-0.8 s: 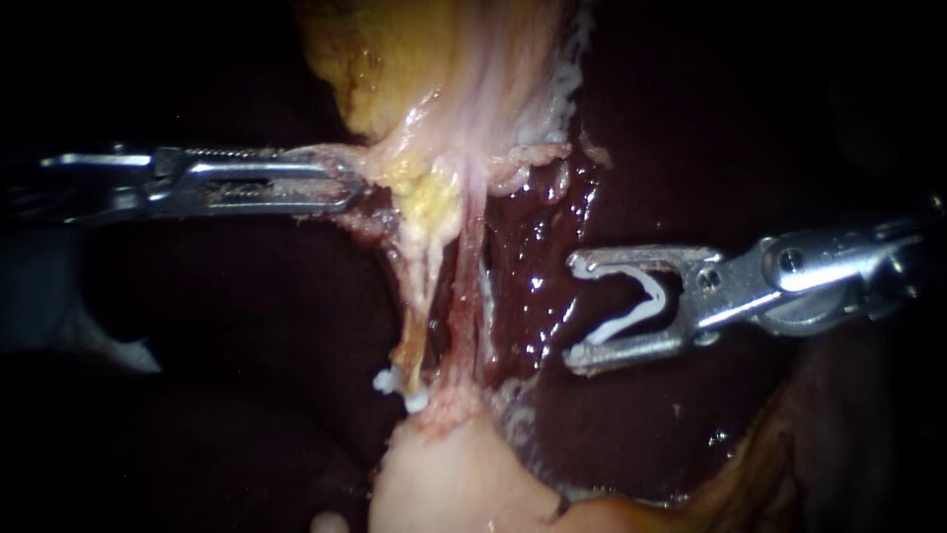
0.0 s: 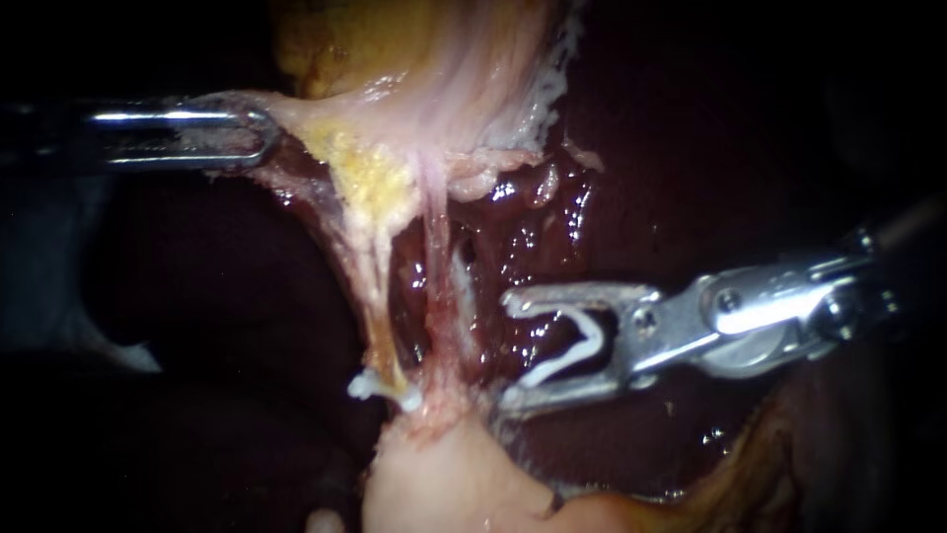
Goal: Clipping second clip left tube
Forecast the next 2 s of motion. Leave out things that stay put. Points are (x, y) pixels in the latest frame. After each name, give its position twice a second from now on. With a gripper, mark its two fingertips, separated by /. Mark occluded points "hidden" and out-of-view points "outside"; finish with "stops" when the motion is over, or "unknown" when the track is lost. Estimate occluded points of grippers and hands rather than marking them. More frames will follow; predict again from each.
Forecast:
white surgical clip: (564, 343) (495, 356) (427, 368) (383, 389) (360, 437)
closed white surgical clip: (385, 391) (381, 391) (377, 392) (373, 398) (358, 430)
right gripper: (506, 301)/(502, 403) (444, 318)/(437, 413) (383, 335)/(372, 422) (337, 355)/(328, 441) (307, 402)/(302, 490)

